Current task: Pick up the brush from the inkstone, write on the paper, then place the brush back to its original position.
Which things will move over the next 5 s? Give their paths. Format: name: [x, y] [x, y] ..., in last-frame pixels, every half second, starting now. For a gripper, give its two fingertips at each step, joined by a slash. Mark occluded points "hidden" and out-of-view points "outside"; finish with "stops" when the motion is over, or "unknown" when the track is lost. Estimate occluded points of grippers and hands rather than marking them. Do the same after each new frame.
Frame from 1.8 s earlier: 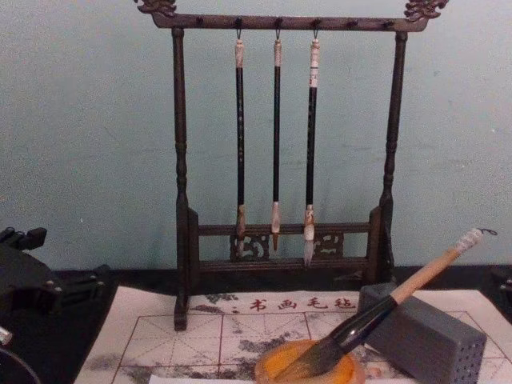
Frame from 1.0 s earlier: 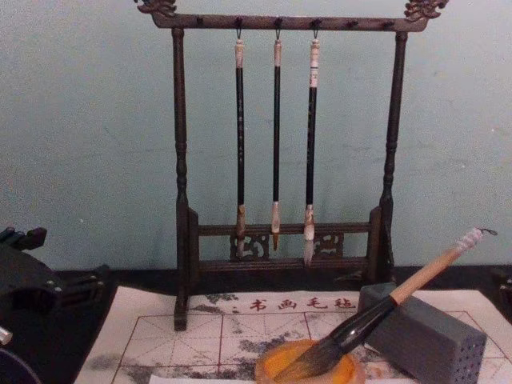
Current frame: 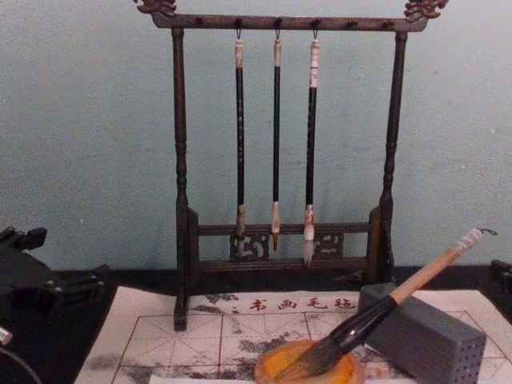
robot's right gripper: [498, 265]/outside [483, 254]/outside [458, 249]/[504, 272] [441, 241]/[480, 275] [431, 232]/[464, 272] [434, 233]/[463, 278] [434, 233]/[462, 279] [434, 233]/[463, 278] [434, 233]/[463, 278] [435, 235]/[461, 276] [441, 246]/[454, 266]

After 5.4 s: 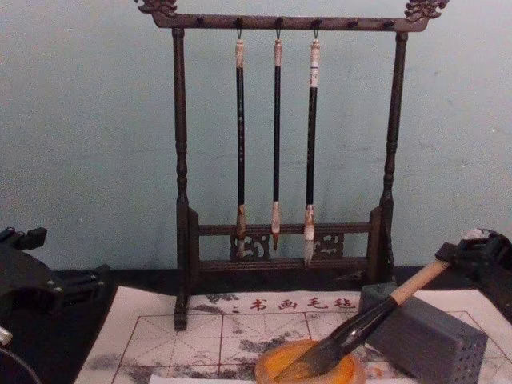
large calligraphy brush with wooden handle: [377, 310] [377, 310] [377, 298] [367, 295] [357, 292] [346, 289] [330, 298] [313, 307] [303, 315] [298, 321] [293, 326]
robot's right gripper: [447, 252]/[452, 261] [447, 252]/[453, 261] [450, 239]/[455, 250] [454, 217]/[458, 228] [446, 201]/[449, 212] [422, 209]/[426, 220] [389, 215]/[394, 224] [371, 216]/[377, 223] [356, 223]/[362, 230] [348, 228]/[354, 235] [342, 234]/[348, 240]

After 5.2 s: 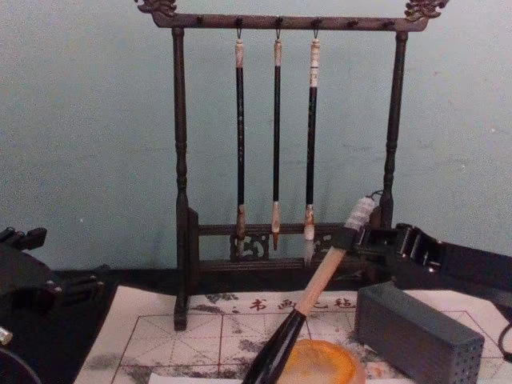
large calligraphy brush with wooden handle: [291, 329] [295, 325] [304, 318] [310, 312] [313, 307] [324, 290] [334, 287] [345, 284] [355, 283] [363, 288] [366, 294]
robot's right gripper: [342, 235]/[348, 241] [345, 234]/[351, 240] [354, 229]/[360, 235] [360, 222]/[366, 227] [362, 218]/[368, 223] [376, 202]/[382, 208] [396, 192]/[401, 199] [409, 195]/[415, 204] [418, 207]/[423, 215] [425, 212]/[431, 220] [429, 224]/[435, 231]

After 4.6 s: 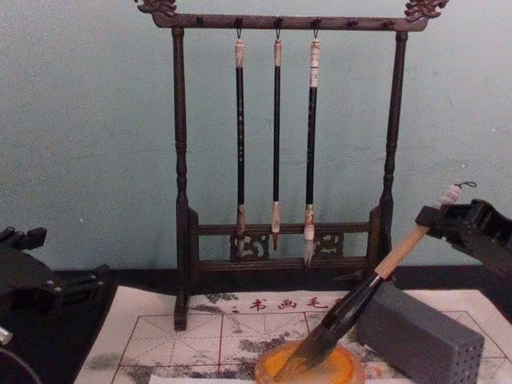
large calligraphy brush with wooden handle: [365, 289] [366, 295] [369, 301] [370, 305] stops
robot's right gripper: [426, 214]/[432, 222] [430, 226]/[436, 234] [435, 238]/[441, 246] [437, 248]/[444, 256] [437, 250]/[444, 258] [437, 250]/[443, 258] [436, 250]/[443, 258] [427, 242]/[447, 265] [422, 233]/[455, 273] [424, 231]/[457, 271] [453, 235]/[492, 262]

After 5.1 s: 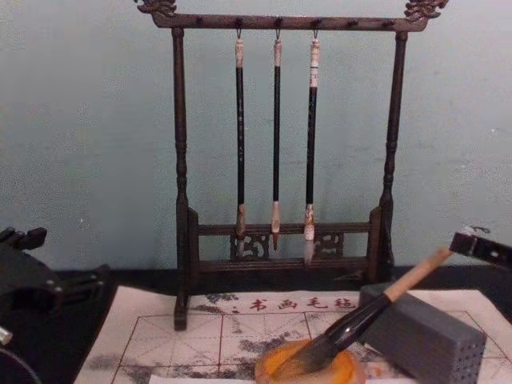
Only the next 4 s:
robot's right gripper: [458, 239]/[499, 259] [463, 275]/[510, 280] stops

